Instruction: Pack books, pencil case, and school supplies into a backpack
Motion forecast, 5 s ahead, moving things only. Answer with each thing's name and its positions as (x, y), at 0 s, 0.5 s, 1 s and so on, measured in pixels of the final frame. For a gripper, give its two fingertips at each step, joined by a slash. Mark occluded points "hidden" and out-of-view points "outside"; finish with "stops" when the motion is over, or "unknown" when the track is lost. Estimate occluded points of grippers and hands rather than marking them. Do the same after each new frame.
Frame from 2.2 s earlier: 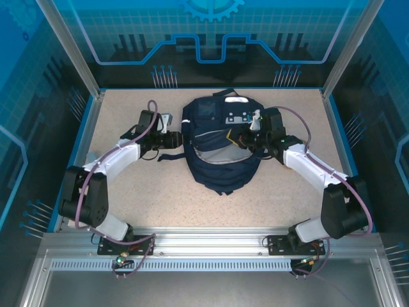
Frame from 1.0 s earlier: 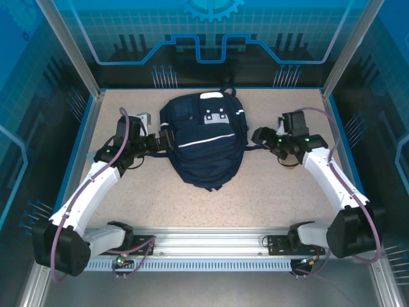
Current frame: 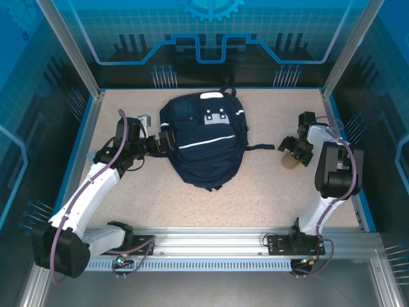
tan oblong case: (295, 154) (295, 153) (286, 143) (275, 147) (269, 150) (264, 151) (258, 152) (238, 155) (228, 146) (219, 137) (217, 143)
left gripper: (174, 138)/(174, 142) (175, 139)/(176, 143) (195, 149)/(194, 153) (213, 160)/(210, 163) (210, 153)/(207, 157) (205, 145)/(203, 149) (201, 137)/(199, 140) (205, 132)/(204, 136) (204, 130)/(203, 133) stops
right gripper: (281, 146)/(298, 162) (282, 150)/(298, 161) (275, 143)/(286, 152) (263, 149)/(273, 155) (258, 152)/(267, 158) (253, 154)/(261, 159) (249, 155)/(254, 160) (229, 160)/(235, 163) (218, 147)/(226, 153) (213, 135)/(226, 146) (224, 145)/(234, 154)

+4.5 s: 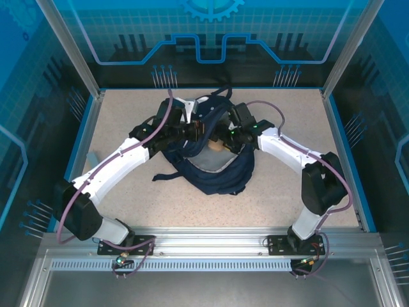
tan oblong case: (219, 137) (217, 143) (215, 147) (214, 147) hidden hidden hidden hidden hidden hidden hidden
left gripper: (204, 127)/(204, 130) (204, 127)/(204, 130) (205, 129)/(205, 133) (212, 137)/(212, 141) (204, 139)/(204, 144) (187, 159)/(186, 164) (189, 165)/(188, 169) (195, 164)/(194, 167) (197, 164)/(196, 167) (198, 165)/(197, 168) (197, 170)/(195, 173)
right gripper: (213, 135)/(226, 146) (224, 145)/(234, 154) (232, 153)/(240, 161) (231, 155)/(241, 164) (243, 146)/(259, 160) (244, 147)/(261, 162) (238, 148)/(257, 162) (236, 148)/(255, 162) (236, 148)/(255, 162) (235, 148)/(254, 163) (232, 150)/(250, 165)

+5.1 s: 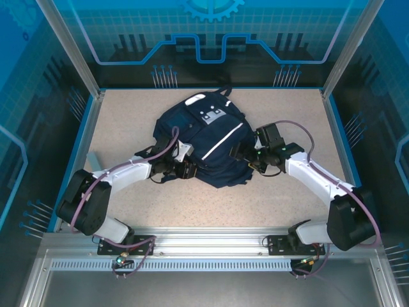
navy blue backpack: (206, 138) (206, 138) (206, 138) (205, 138) (203, 137) (203, 137) (203, 137) (203, 137) (201, 137) (195, 136) (194, 136)
left gripper: (196, 171)/(195, 174) (197, 169)/(196, 173) (197, 170)/(196, 173) (195, 167)/(193, 170) (191, 162)/(190, 166) (193, 162)/(191, 166) (194, 163)/(191, 167) (191, 163)/(189, 166) (193, 166)/(192, 168) (204, 172)/(203, 175) (209, 166)/(208, 171)
right gripper: (231, 151)/(249, 166) (228, 153)/(245, 168) (220, 160)/(234, 171) (217, 162)/(228, 170) (214, 161)/(224, 169) (213, 161)/(223, 168) (213, 161)/(223, 168) (213, 161)/(223, 168) (211, 161)/(220, 167) (208, 159)/(217, 165) (212, 156)/(219, 162)

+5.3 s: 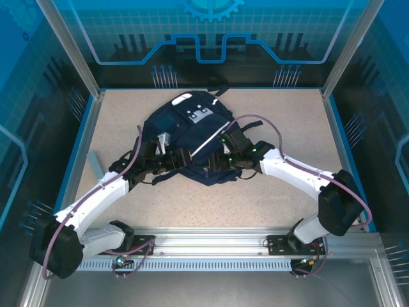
left gripper: (190, 154)/(191, 159) (188, 153)/(188, 160) (188, 155)/(185, 163) (188, 157)/(182, 167) (187, 158)/(181, 168) (185, 160)/(180, 167) (183, 161)/(180, 166) (175, 159)/(172, 165) (169, 156)/(163, 166) (163, 152)/(154, 168) (170, 153)/(164, 168)
right gripper: (209, 162)/(213, 166) (199, 171)/(205, 175) (199, 174)/(204, 177) (201, 176)/(204, 177) (204, 174)/(207, 175) (207, 171)/(210, 173) (210, 169)/(213, 170) (221, 158)/(225, 159) (207, 164)/(211, 166) (193, 170)/(197, 172) (190, 170)/(194, 173)

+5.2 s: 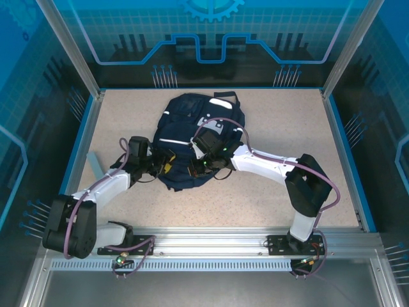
navy blue backpack: (198, 139) (198, 140) (197, 141) (195, 142) stops
left gripper: (174, 154)/(169, 168) (174, 158)/(171, 165) (173, 160)/(171, 165) (172, 162)/(170, 166) (171, 163)/(169, 167) (169, 164)/(167, 168) (169, 164)/(167, 168) (169, 164)/(167, 168) (169, 164)/(167, 168) (169, 163)/(164, 171) (176, 162)/(169, 174)
right gripper: (189, 170)/(194, 173) (192, 172)/(195, 174) (200, 166)/(203, 168) (210, 158)/(213, 159) (219, 148)/(223, 150) (214, 143)/(223, 147) (200, 149)/(215, 151) (200, 159)/(213, 159) (201, 165)/(207, 165) (202, 166)/(207, 167) (215, 153)/(220, 156)

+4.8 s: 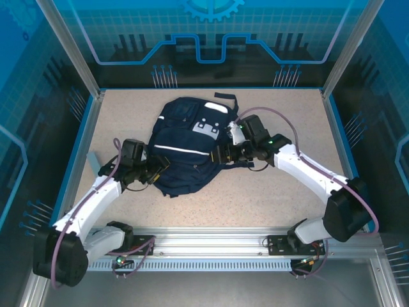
navy blue backpack: (192, 144) (192, 144) (192, 144) (192, 144) (192, 144) (191, 143) (191, 143) (192, 144) (198, 146) (206, 148) (208, 148)
left gripper: (168, 161)/(158, 177) (193, 164)/(190, 170) (196, 166)/(193, 171) (199, 168)/(195, 171) (202, 169)/(197, 172) (198, 169)/(195, 172) (194, 168)/(193, 171) (201, 170)/(201, 173) (191, 165)/(191, 169) (202, 166)/(201, 170) (213, 169)/(211, 173)
right gripper: (212, 155)/(218, 158) (220, 148)/(226, 151) (220, 149)/(226, 151) (221, 149)/(226, 152) (221, 149)/(227, 152) (213, 152)/(223, 159) (205, 155)/(218, 165) (206, 159)/(213, 165) (215, 157)/(219, 161) (229, 155)/(234, 159) (231, 154)/(236, 159)

